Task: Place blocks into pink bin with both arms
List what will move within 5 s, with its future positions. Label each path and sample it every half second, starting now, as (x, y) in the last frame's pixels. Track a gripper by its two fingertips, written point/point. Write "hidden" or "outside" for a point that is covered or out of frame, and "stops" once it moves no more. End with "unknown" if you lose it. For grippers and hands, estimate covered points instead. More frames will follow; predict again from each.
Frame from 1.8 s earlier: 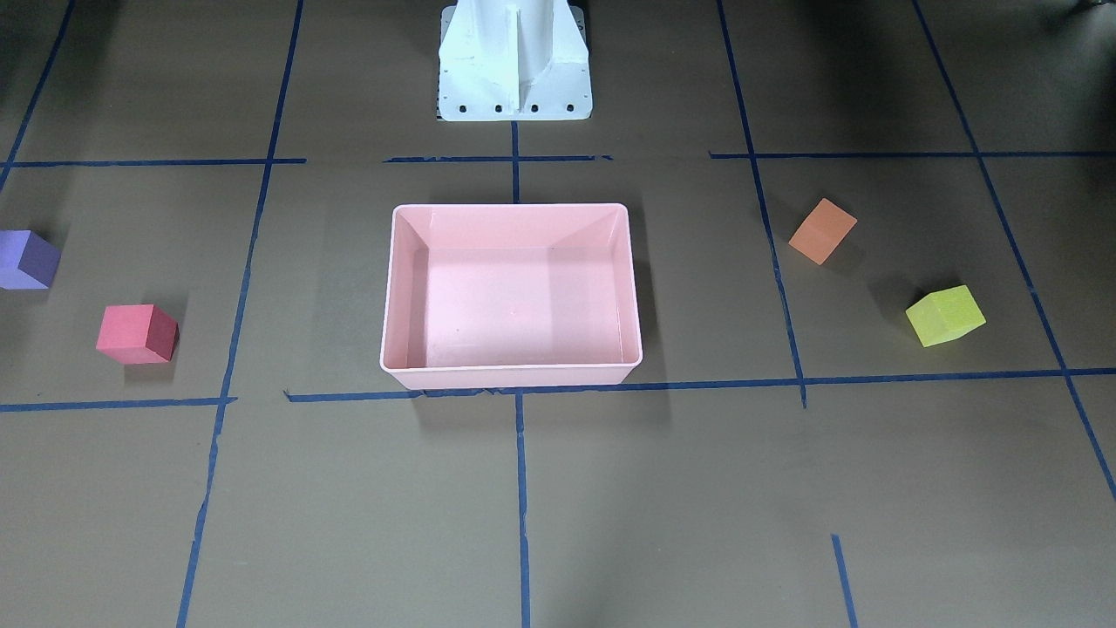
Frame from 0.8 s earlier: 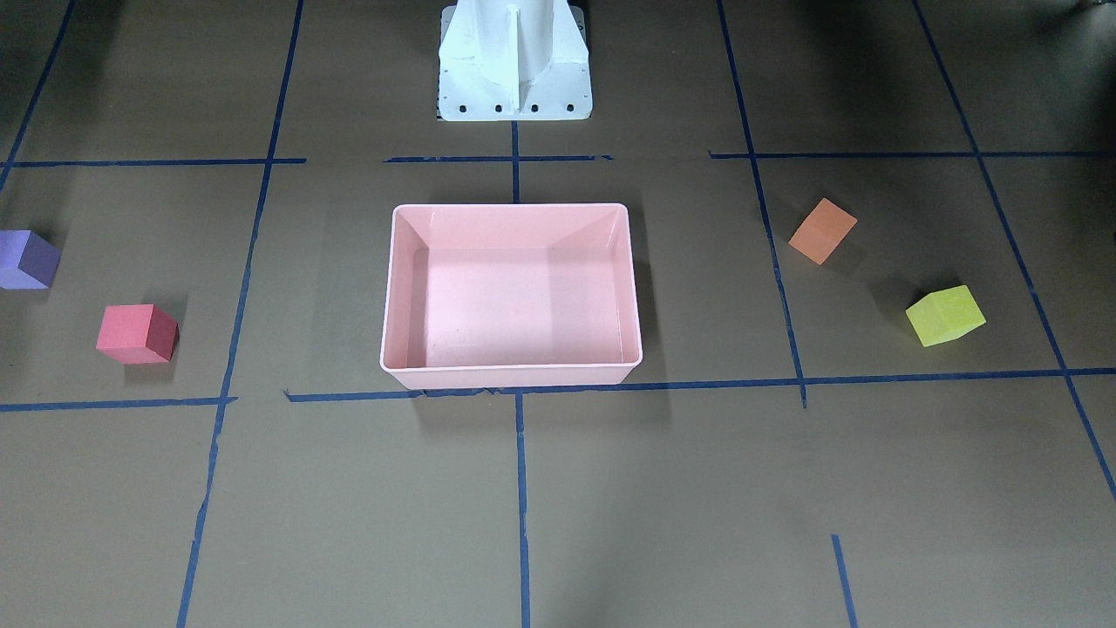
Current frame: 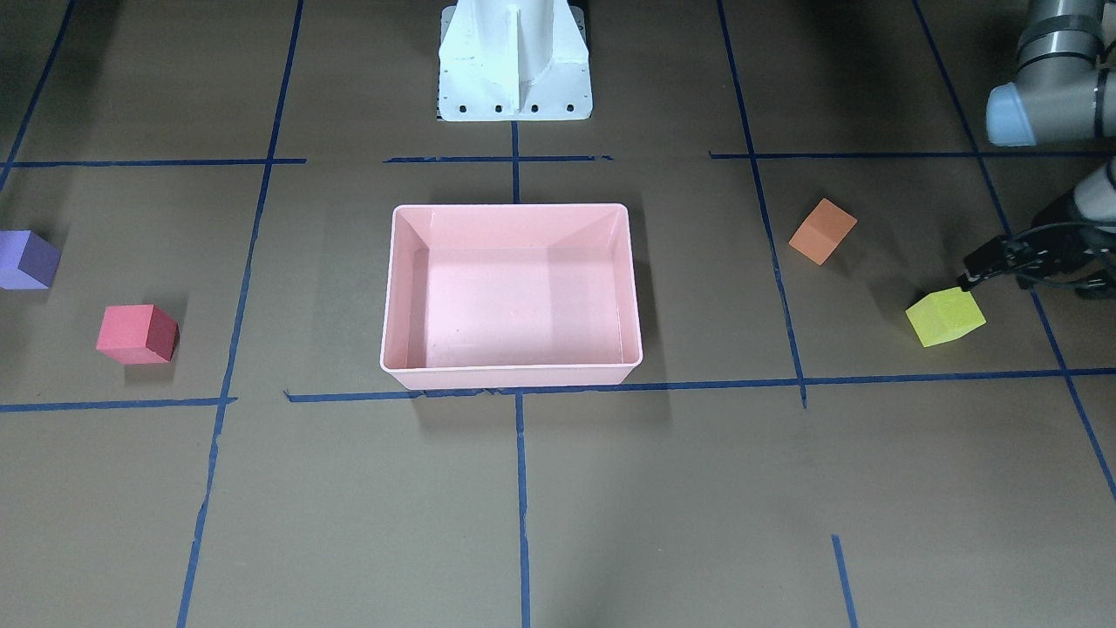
yellow block: (945, 316) (945, 316) (941, 318) (927, 325) (883, 327) (780, 319) (677, 310) (634, 291) (591, 272) (577, 265) (577, 265)
robot's left gripper: (1008, 288)/(952, 292) (990, 307)/(934, 313) (976, 310)/(921, 316) (954, 314)/(919, 317) (918, 330)/(882, 330) (828, 338)/(788, 335) (656, 291)/(616, 290) (616, 264)/(555, 263) (638, 263)/(570, 258) stops
robot's right gripper: outside outside outside outside outside outside outside outside outside (107, 328)/(33, 340) (149, 326)/(78, 336)

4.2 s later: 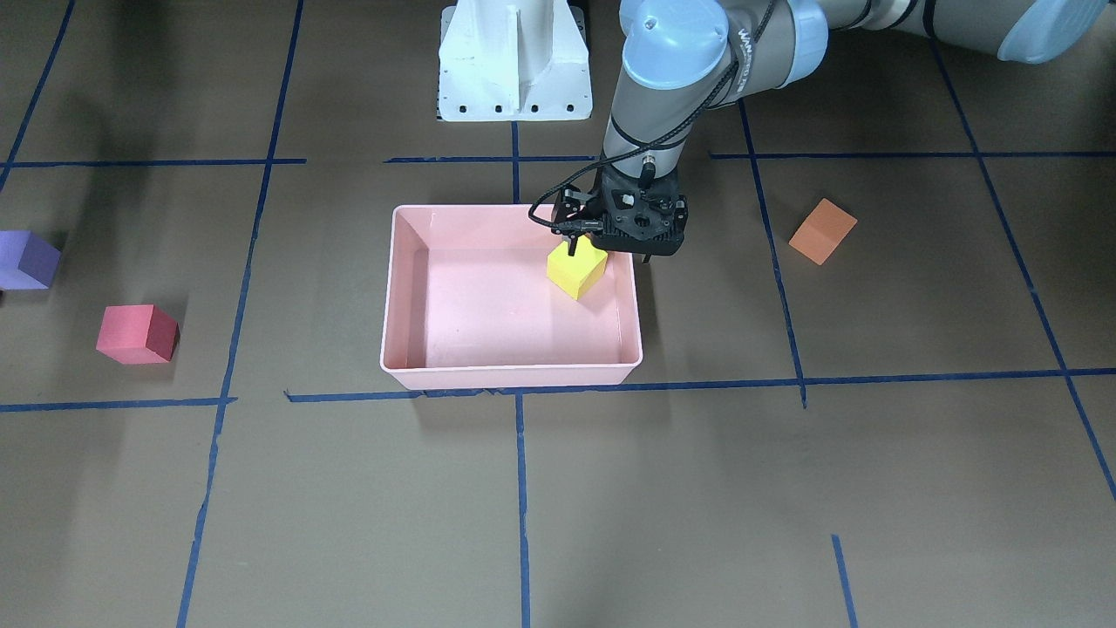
red block: (138, 333) (138, 333) (138, 333) (135, 334) (155, 328) (231, 305) (308, 283) (377, 272) (430, 282) (483, 292) (500, 295)
robot's left gripper: (641, 262)/(574, 257) (643, 262)/(576, 256) (643, 262)/(576, 256) (643, 262)/(576, 256) (644, 260)/(577, 254) (735, 268)/(666, 252) (887, 285)/(818, 259) (926, 272)/(862, 245) (917, 260)/(857, 229) (901, 254)/(843, 221) (870, 247)/(816, 216)
robot's right gripper: outside (134, 329)/(61, 340) (154, 326)/(84, 335) (168, 326)/(101, 335) (171, 330)/(125, 337) (207, 322)/(160, 330) (305, 295)/(255, 299) (443, 261)/(394, 258) (490, 253)/(419, 249) (451, 259)/(378, 258) (388, 271)/(312, 275)

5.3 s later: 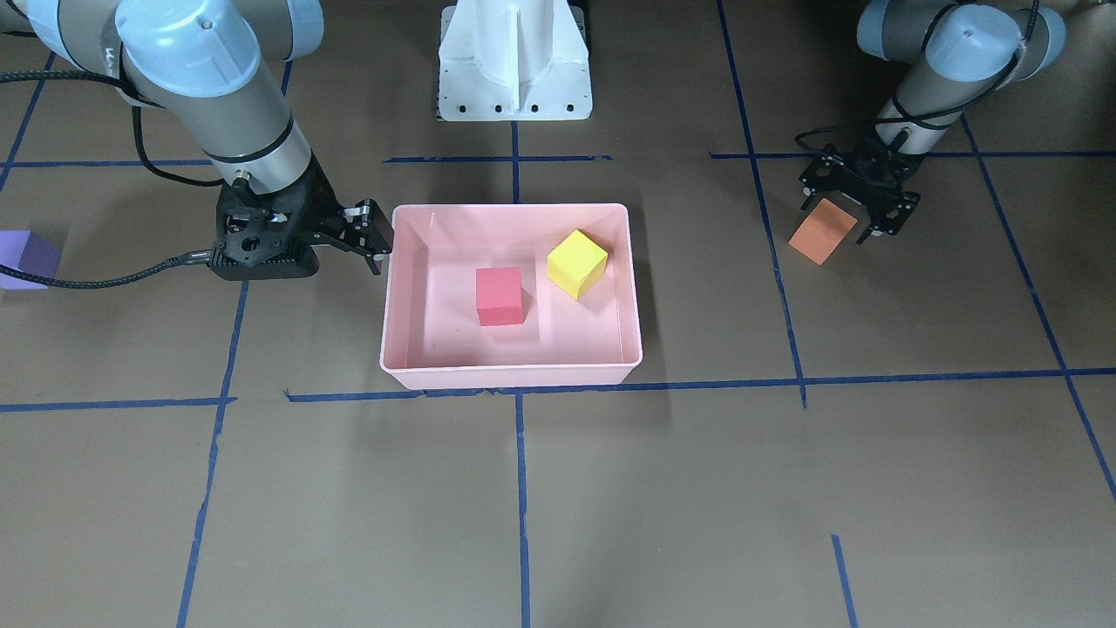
orange block: (821, 232) (815, 231) (809, 229) (756, 239) (679, 255) (622, 274) (604, 301) (598, 310) stops
robot's left gripper: (860, 242)/(809, 212) (850, 245)/(804, 217) (827, 236)/(797, 216) (810, 263)/(778, 243) (719, 272)/(679, 256) (634, 266)/(586, 257) (635, 260)/(563, 250) stops
robot's right gripper: (381, 273)/(305, 276) (372, 272)/(297, 275) (335, 275)/(258, 283) (194, 295)/(110, 315) (48, 280)/outside (4, 256)/outside outside outside (21, 263)/outside (35, 260)/outside (45, 264)/outside

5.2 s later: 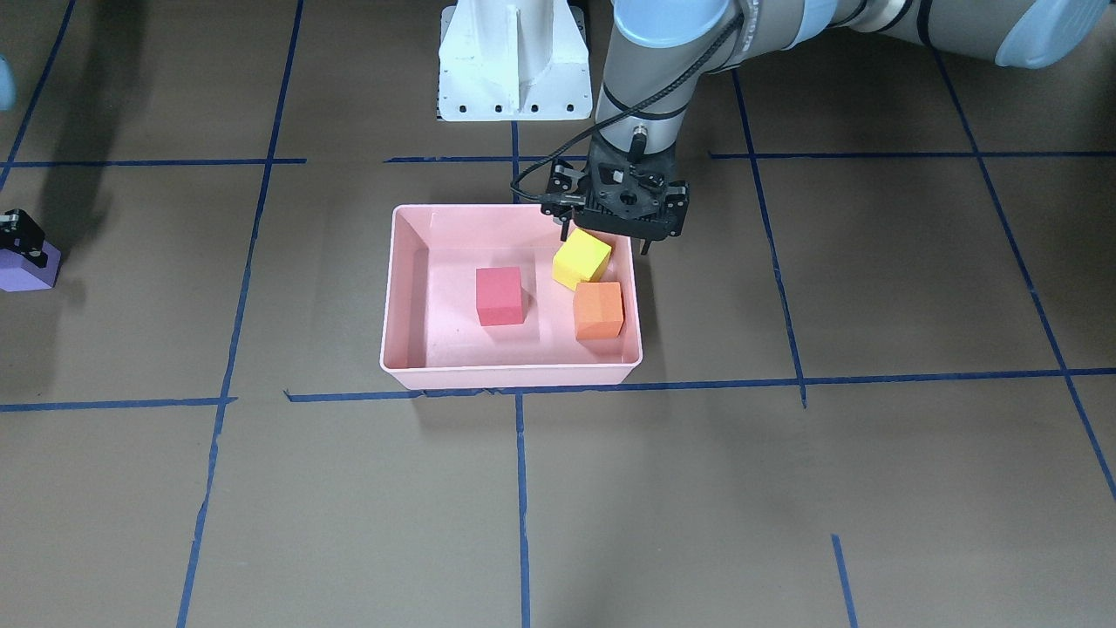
purple block: (23, 263) (42, 272) (171, 268) (300, 263) (375, 300) (451, 337) (476, 349) stops
robot's left gripper: (640, 255)/(568, 243) (751, 288)/(679, 266) (991, 304)/(913, 276) outside/(1109, 222) outside outside outside outside outside stops
robot's right gripper: (47, 265)/(3, 270) (72, 272)/(27, 280) (148, 286)/(99, 290) (335, 267)/(284, 264) (464, 280)/(410, 272) (475, 293)/(399, 283) (304, 344)/(219, 346) (16, 355)/outside outside outside outside

